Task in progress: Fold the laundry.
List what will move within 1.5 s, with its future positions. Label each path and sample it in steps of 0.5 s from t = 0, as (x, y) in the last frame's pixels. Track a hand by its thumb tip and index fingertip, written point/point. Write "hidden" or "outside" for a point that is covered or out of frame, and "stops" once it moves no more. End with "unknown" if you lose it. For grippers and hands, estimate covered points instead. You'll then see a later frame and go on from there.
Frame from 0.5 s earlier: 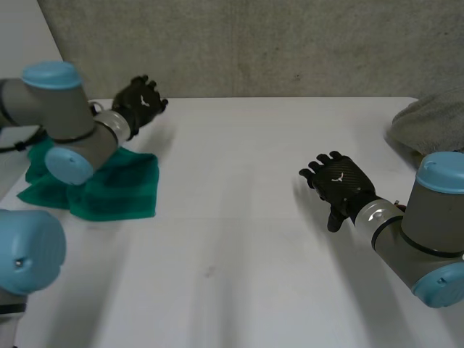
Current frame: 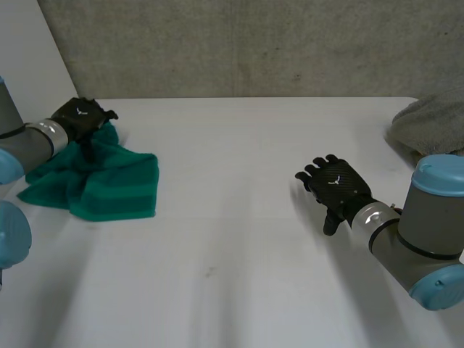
green towel: (96, 178) (96, 176) (100, 166) (267, 119)
left black-gloved robot hand: (90, 159)/(117, 117) (90, 170)/(115, 133) (113, 118)/(125, 93) (210, 71)/(213, 40)
right black-gloved robot hand: (328, 233)/(297, 175) (328, 236)/(297, 179) (331, 235)/(299, 178) (352, 207)/(333, 146)

